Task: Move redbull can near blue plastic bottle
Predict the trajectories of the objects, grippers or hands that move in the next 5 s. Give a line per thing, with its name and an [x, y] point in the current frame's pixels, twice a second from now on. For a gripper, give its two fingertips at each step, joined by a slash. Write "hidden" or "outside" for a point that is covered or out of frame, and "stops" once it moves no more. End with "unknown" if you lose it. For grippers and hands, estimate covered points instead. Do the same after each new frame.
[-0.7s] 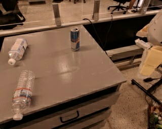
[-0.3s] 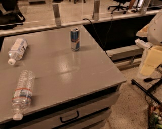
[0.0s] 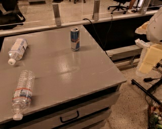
Red Bull can: [75, 39] [75, 39] [75, 39] [75, 39] [75, 39] [75, 39] [75, 40] [70, 36] [66, 33] [60, 31] [53, 31]
robot gripper: [140, 75]/[135, 32] [126, 59]/[123, 19] [110, 45]/[109, 9] [96, 41]/[96, 10] [87, 39]/[87, 14] [80, 39]/[79, 21] [73, 37]/[72, 29] [68, 34]/[67, 26] [64, 31]/[62, 22] [58, 28]/[56, 20] [50, 28]/[48, 20]

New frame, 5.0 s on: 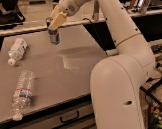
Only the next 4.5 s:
Red Bull can: [53, 31] [45, 33] [38, 35] [37, 35] [35, 37] [32, 41] [28, 44] [26, 45] [24, 46] [24, 46]
robot gripper: [50, 28]/[48, 20] [43, 30]/[41, 22] [36, 32]/[34, 24] [34, 32]/[33, 24] [32, 34]/[31, 26] [28, 38]/[27, 29] [25, 40]/[24, 32] [23, 43]/[22, 33] [24, 47]/[22, 31] [29, 46]/[21, 25]

